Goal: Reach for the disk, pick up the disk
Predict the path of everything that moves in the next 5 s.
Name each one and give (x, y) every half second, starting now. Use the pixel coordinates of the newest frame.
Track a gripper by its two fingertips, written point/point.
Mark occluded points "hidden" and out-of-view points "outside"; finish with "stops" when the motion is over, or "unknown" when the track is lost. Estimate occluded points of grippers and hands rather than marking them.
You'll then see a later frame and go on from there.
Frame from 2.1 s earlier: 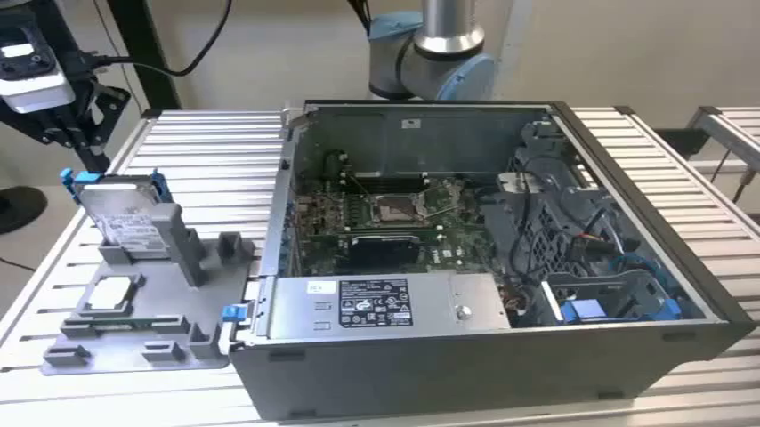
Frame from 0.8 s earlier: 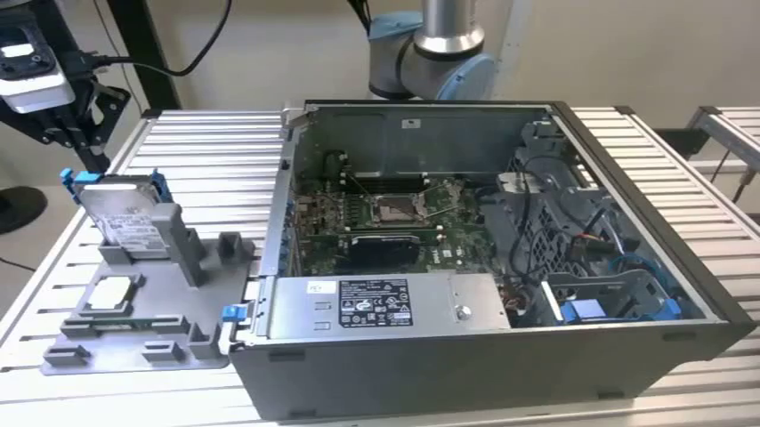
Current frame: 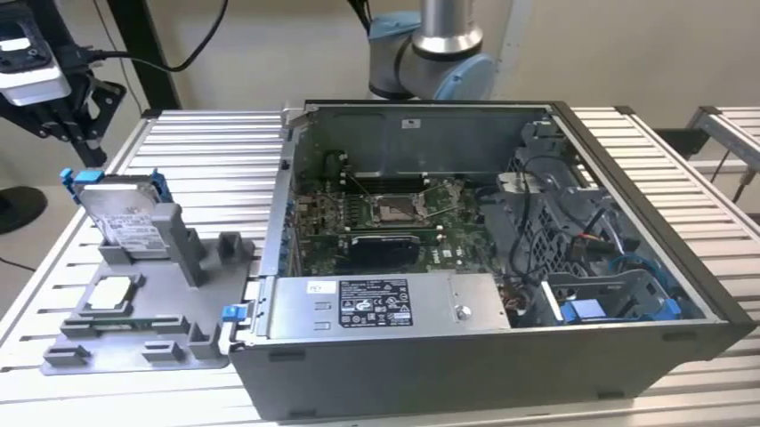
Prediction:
gripper: (101, 163)/(101, 163) (88, 160)/(88, 160) (80, 159)/(80, 159) stops

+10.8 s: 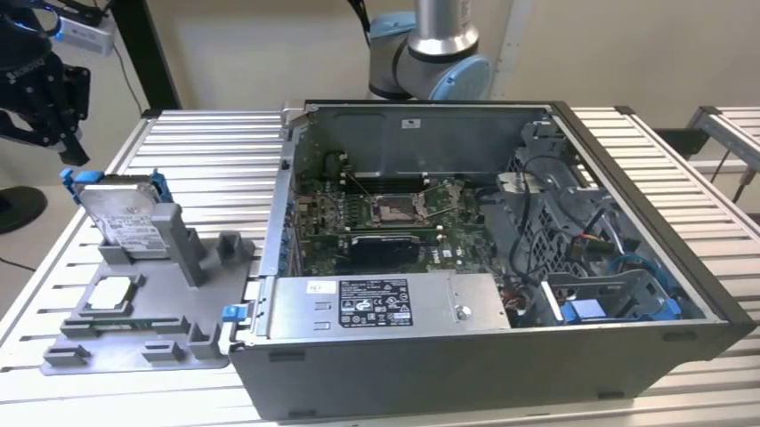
gripper: (82, 162)/(82, 162) (82, 163)/(82, 163) (82, 163)/(82, 163) (83, 164)/(83, 164) (82, 165)/(82, 165) (82, 165)/(82, 165) (92, 134)/(58, 181) (92, 134)/(58, 181) (92, 134)/(58, 182) (94, 138)/(61, 186) (97, 144)/(65, 192)

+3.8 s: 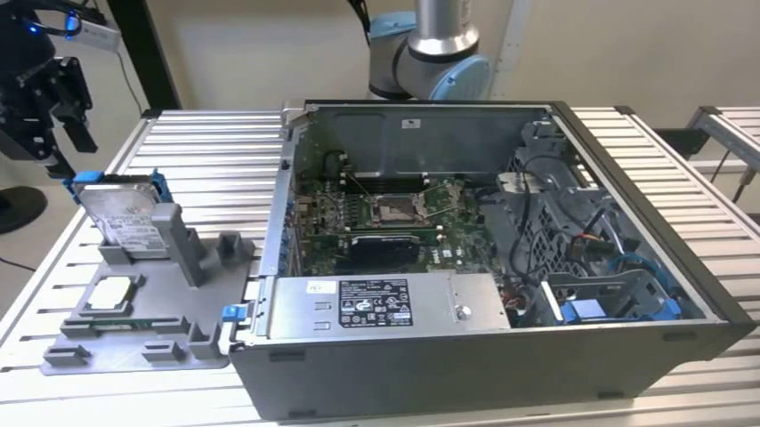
gripper: (92, 134)/(58, 181) (93, 135)/(59, 183) (96, 142)/(63, 189) (99, 147)/(68, 195) (103, 153)/(72, 201) (106, 158)/(77, 206) (109, 164)/(81, 212) (112, 169)/(85, 216) (115, 174)/(89, 221) (118, 178)/(93, 226) (121, 183)/(97, 230)

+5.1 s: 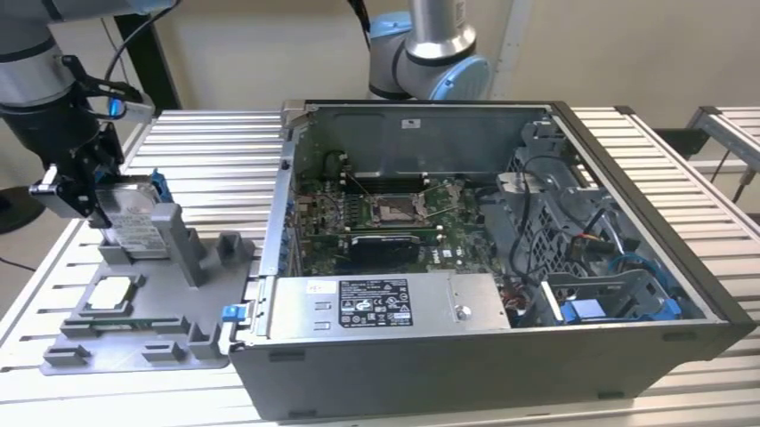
gripper: (122, 184)/(97, 231) (124, 188)/(100, 235) (124, 189)/(101, 236) (121, 201)/(108, 228) (117, 218)/(117, 218) (117, 218)/(117, 218) (117, 218)/(117, 218) (117, 218)/(117, 218) (117, 218)/(117, 218) (117, 217)/(117, 217) (112, 208)/(112, 208)

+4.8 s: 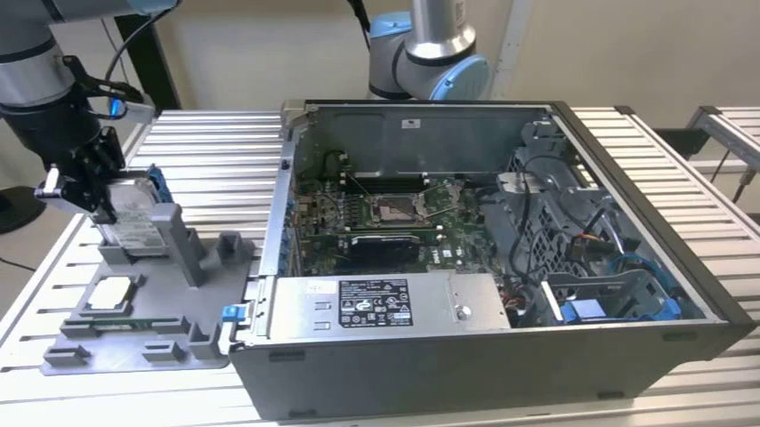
hard disk in blue caddy: (127, 212) (123, 203) (119, 195) (114, 186) (110, 177) (105, 167) (101, 158) (94, 142) (89, 131) (84, 121) (77, 107)
gripper: (114, 212)/(114, 212) (108, 203)/(108, 203) (102, 194)/(102, 194) (97, 186)/(97, 186) (92, 177)/(92, 177) (87, 167)/(87, 167) (81, 157)/(81, 157) (72, 143)/(72, 143) (66, 132)/(66, 132) (60, 122)/(60, 122) (52, 109)/(52, 109)

